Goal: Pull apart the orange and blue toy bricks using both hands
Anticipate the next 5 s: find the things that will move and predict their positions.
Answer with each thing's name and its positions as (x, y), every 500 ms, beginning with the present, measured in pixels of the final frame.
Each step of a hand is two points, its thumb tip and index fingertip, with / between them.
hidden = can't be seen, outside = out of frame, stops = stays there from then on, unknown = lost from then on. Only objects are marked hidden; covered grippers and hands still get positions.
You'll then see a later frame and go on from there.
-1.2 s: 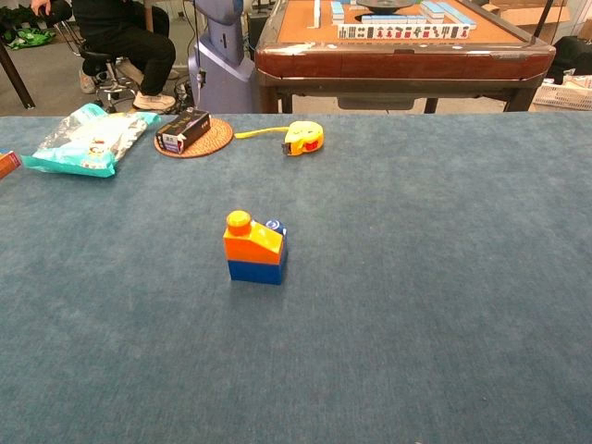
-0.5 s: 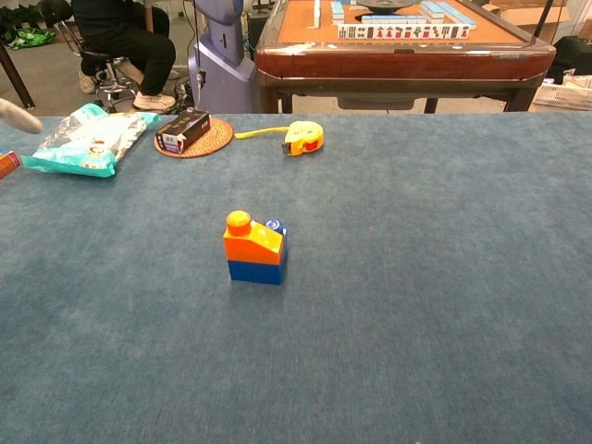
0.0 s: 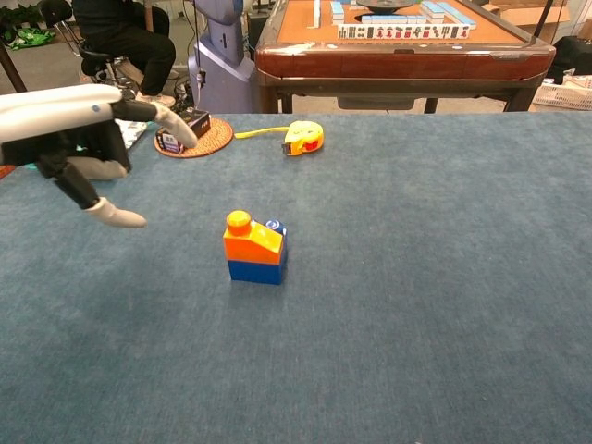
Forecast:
orange sloped toy brick: (252, 240) (252, 240) (252, 240) (252, 239) (256, 236) (263, 233) (242, 179) (221, 102) (224, 72) (237, 69) (243, 65)
blue square toy brick: (258, 255) (258, 255) (258, 255) (258, 255) (261, 253) (265, 250) (249, 200) (236, 128) (242, 99) (252, 99) (256, 97)
left robot hand: (145, 223)/(194, 145) (221, 250)/(264, 187) (233, 261)/(262, 215) (237, 257)/(254, 221) (242, 249)/(253, 219) (249, 244)/(258, 215) (230, 192)/(231, 160) (212, 115)/(197, 86) (218, 81)/(196, 58) (230, 78)/(209, 51) (236, 74)/(216, 46)
right robot hand: outside outside outside outside outside outside outside (498, 108)/(475, 56) (380, 89)/(363, 53) (326, 90)/(310, 65) (301, 97)/(287, 76)

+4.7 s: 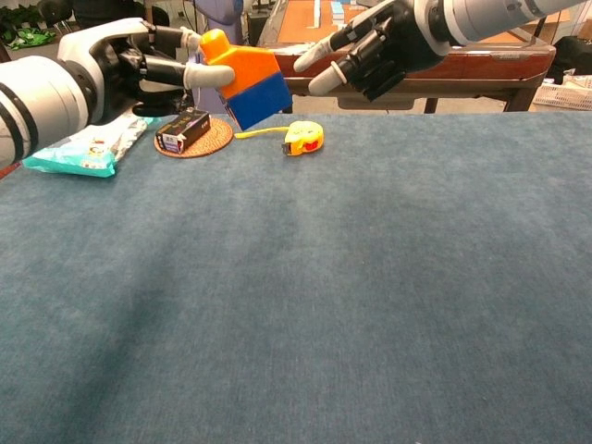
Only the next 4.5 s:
orange sloped toy brick: (240, 66) (244, 64) (258, 68) (255, 70) (256, 68) (241, 91) (219, 177) (173, 225) (179, 228) (179, 228)
blue square toy brick: (255, 97) (257, 97) (265, 103) (265, 105) (265, 108) (300, 124) (347, 183) (353, 249) (350, 253) (350, 253)
left robot hand: (234, 75)/(214, 47) (238, 74)/(218, 45) (251, 78)/(231, 53) (249, 80)/(228, 55) (249, 76)/(230, 55) (236, 99)/(216, 74) (235, 154)/(219, 95) (200, 181)/(195, 97) (103, 192)/(118, 94) outside
right robot hand: (310, 90)/(295, 68) (295, 102)/(281, 80) (285, 105)/(283, 79) (285, 104)/(282, 80) (285, 111)/(285, 89) (323, 129)/(315, 102) (371, 161)/(345, 109) (429, 154)/(393, 91) (546, 119)/(509, 73) outside

